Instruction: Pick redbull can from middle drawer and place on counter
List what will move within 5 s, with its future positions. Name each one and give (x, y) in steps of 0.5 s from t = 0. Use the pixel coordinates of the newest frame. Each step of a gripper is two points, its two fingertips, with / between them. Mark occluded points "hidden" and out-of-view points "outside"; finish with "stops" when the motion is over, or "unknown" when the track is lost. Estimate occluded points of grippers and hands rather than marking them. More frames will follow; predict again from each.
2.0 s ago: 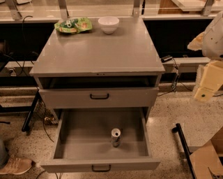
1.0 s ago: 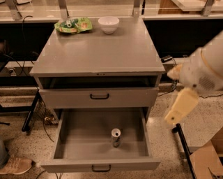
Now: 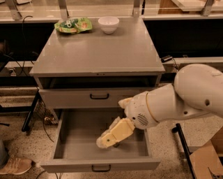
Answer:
robot gripper with yellow fingers: (99, 144)/(119, 103) (100, 147)/(120, 106) (100, 153)/(121, 115) (106, 153)/(128, 119) (112, 152)/(134, 122) (112, 152)/(135, 125) (113, 148)/(138, 124) (110, 146)/(133, 126) (107, 145)/(128, 128) (106, 142)/(123, 130) (108, 138)/(120, 130)

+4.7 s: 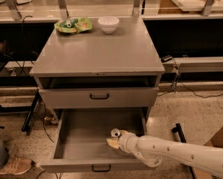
silver Red Bull can: (115, 138) (115, 135) (119, 130) (125, 123) (131, 115) (141, 96) (151, 77) (154, 59) (153, 56) (150, 50) (143, 38)
robot gripper with yellow fingers: (108, 141)/(121, 132) (109, 137)/(120, 129) (113, 131)/(123, 123) (119, 124)/(130, 115) (125, 117)/(136, 107) (134, 99)/(145, 86) (143, 80)/(154, 65) (146, 64)/(158, 46) (146, 61)/(157, 43) (143, 54)/(154, 37) (137, 39)/(148, 26)

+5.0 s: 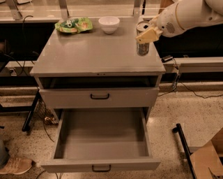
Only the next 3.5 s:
silver Red Bull can: (143, 38) (140, 42) (138, 44) (137, 46) (136, 48) (134, 49) stops
robot gripper with yellow fingers: (137, 39)/(148, 26) (133, 41)/(144, 29) (132, 42)/(142, 31) (131, 44)/(141, 33) (130, 45)/(140, 35) (126, 48)/(140, 34) (123, 52)/(140, 32) (124, 52)/(141, 32)

